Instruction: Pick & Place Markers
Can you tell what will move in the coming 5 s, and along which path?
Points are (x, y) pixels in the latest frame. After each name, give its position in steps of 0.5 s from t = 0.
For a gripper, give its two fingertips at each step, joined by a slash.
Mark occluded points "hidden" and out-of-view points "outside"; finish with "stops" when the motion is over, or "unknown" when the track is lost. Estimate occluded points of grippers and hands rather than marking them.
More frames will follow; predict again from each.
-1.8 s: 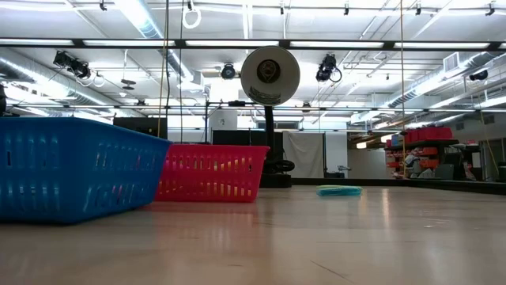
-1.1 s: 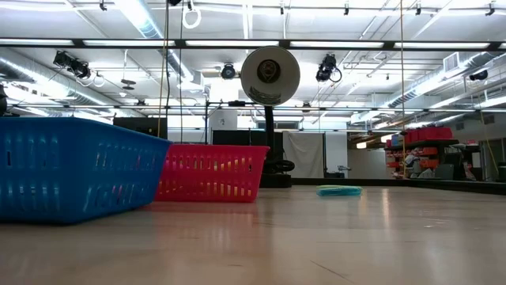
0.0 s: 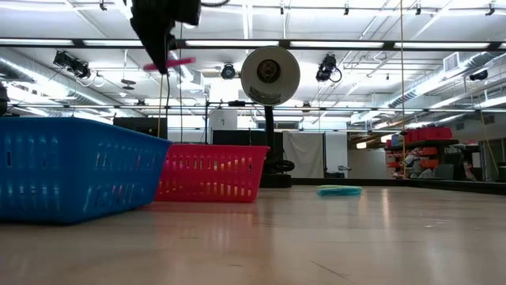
pink marker: (169, 63) (169, 119) hidden hidden hidden hidden hidden hidden hidden hidden hidden
robot's left gripper: (162, 72)/(161, 70) (163, 124)/(162, 123) (169, 164)/(168, 165) (163, 168)/(158, 169) (189, 136)/(186, 132) (217, 51)/(215, 36) outside outside outside outside outside
robot's right gripper: outside outside outside outside outside outside outside outside outside outside (345, 10)/(331, 26)

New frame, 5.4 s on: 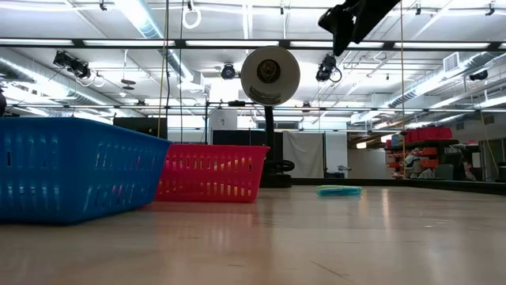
teal marker: (339, 192) (339, 192) (339, 192) (339, 192) (338, 192) (338, 192) (341, 188) (348, 148) (330, 65) hidden hidden
robot's right gripper: (356, 42)/(339, 54) (349, 93)/(328, 98) (354, 138)/(330, 138) (351, 182)/(329, 180) (338, 188)/(321, 186) (337, 195)/(325, 194) (333, 193)/(331, 193) (347, 156)/(347, 156) (335, 70)/(334, 71) outside outside

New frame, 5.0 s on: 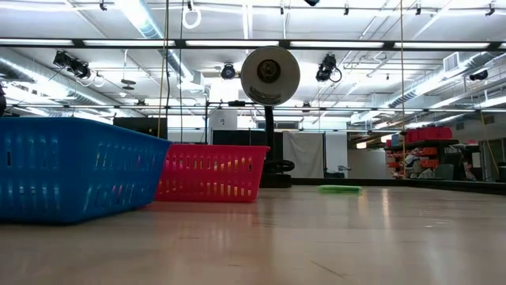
teal marker: hidden hidden hidden hidden hidden hidden hidden hidden (226, 2) (204, 23) (184, 61)
robot's left gripper: outside outside outside outside outside outside outside outside outside (190, 12)/(190, 9) (174, 51)/(174, 49)

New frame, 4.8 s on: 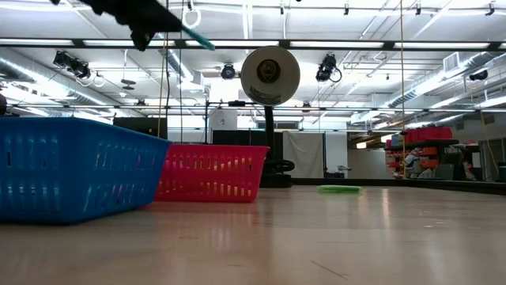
teal marker: (192, 34) (175, 93) hidden hidden hidden hidden hidden hidden hidden hidden hidden
robot's left gripper: (181, 27)/(181, 24) (165, 84)/(165, 81) (152, 125)/(152, 123) (158, 136)/(157, 135) (166, 139)/(164, 135) (169, 139)/(166, 130) (200, 84)/(199, 69) (207, 66)/(206, 47) (212, 40)/(210, 18) (218, 13)/outside (216, 19)/outside
robot's right gripper: outside outside outside outside outside outside outside/(279, 3) (320, 1)/(310, 18) (334, 36)/(321, 52) (341, 101)/(326, 110) (337, 130)/(326, 136)

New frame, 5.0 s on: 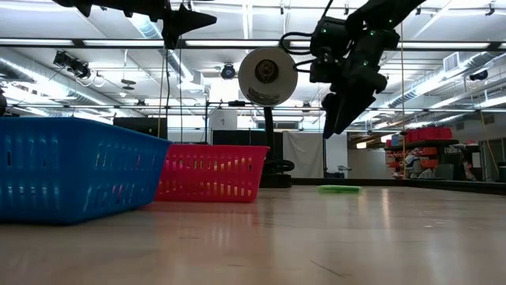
green marker: (340, 189) (340, 189) (340, 189) (340, 189) (340, 189) (340, 189) (336, 187) (355, 159) (325, 70) (312, 7) hidden
robot's left gripper: (216, 19)/outside (215, 23)/(214, 0) (215, 23)/(214, 0) (215, 24)/(214, 0) (215, 24)/(214, 0) (214, 27)/(214, 3) (213, 31)/(213, 8) (213, 34)/(213, 12) (213, 33)/(213, 12) (215, 26)/(215, 5) outside
robot's right gripper: (336, 131)/(326, 136) (338, 123)/(334, 130) (354, 155)/(349, 160) (352, 165)/(340, 168) (357, 182)/(343, 184) (357, 197)/(345, 195) (354, 196)/(353, 196) (369, 164)/(369, 165) (336, 78)/(336, 79) (316, 8)/(315, 9) outside

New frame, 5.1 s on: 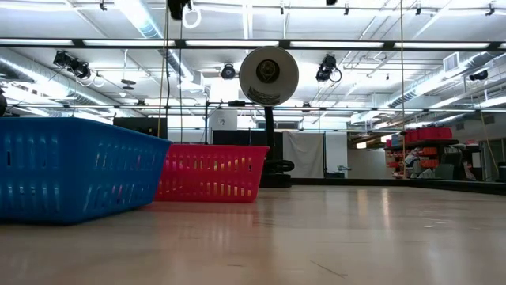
green marker: hidden hidden hidden hidden (204, 4) (191, 15) (178, 25) (168, 41) (173, 78) (176, 114) (168, 147)
robot's left gripper: outside outside outside outside (205, 12)/(205, 8) (177, 38)/(176, 35) (175, 36)/(174, 33) (173, 52)/(172, 49) (171, 95)/(170, 94) (179, 122)/(179, 122) (172, 157)/(171, 157)
robot's right gripper: outside outside outside outside outside outside outside (411, 25)/(406, 39) (394, 40)/(390, 54) (392, 50)/(388, 65) (392, 53)/(388, 68)

